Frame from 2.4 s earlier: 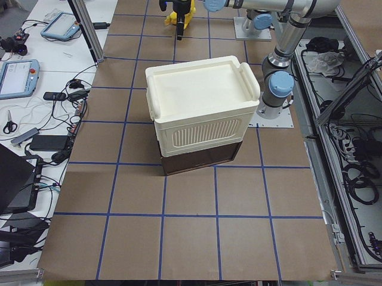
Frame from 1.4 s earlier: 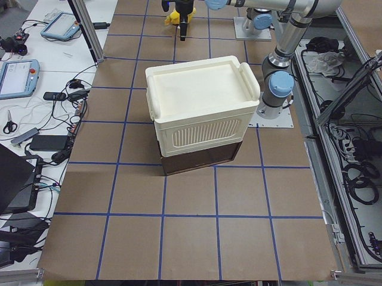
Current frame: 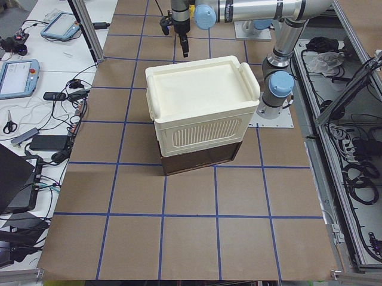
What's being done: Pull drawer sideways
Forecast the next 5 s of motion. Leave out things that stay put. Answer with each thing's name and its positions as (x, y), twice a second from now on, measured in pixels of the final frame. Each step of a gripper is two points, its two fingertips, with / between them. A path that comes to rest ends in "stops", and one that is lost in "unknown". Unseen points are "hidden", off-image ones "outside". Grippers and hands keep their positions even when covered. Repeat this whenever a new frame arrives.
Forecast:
black two-finger gripper: (186, 57)/(186, 54) (187, 70)/(187, 66) (186, 83)/(188, 80) (185, 87)/(188, 85) (184, 90)/(188, 87) (184, 92)/(187, 90) (183, 95)/(187, 93) stops

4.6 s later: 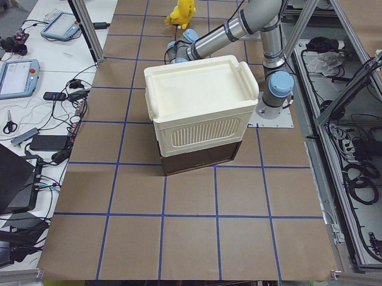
black two-finger gripper: (183, 97)/(186, 95) (182, 95)/(185, 93) (182, 93)/(185, 91) (183, 90)/(186, 89) (183, 88)/(186, 86) (184, 86)/(187, 84) (183, 84)/(187, 82) (183, 83)/(187, 81) (182, 81)/(187, 79) (182, 79)/(186, 77) (182, 68)/(186, 66)

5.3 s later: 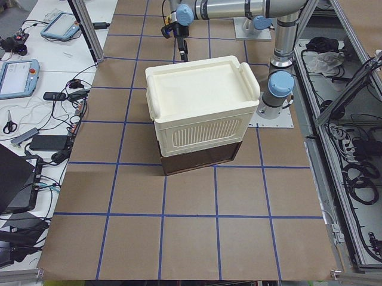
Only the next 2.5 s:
black two-finger gripper: (183, 61)/(186, 60) (193, 51)/(195, 50) (192, 49)/(194, 47) (187, 46)/(189, 44) (181, 43)/(182, 41) (180, 42)/(180, 40)

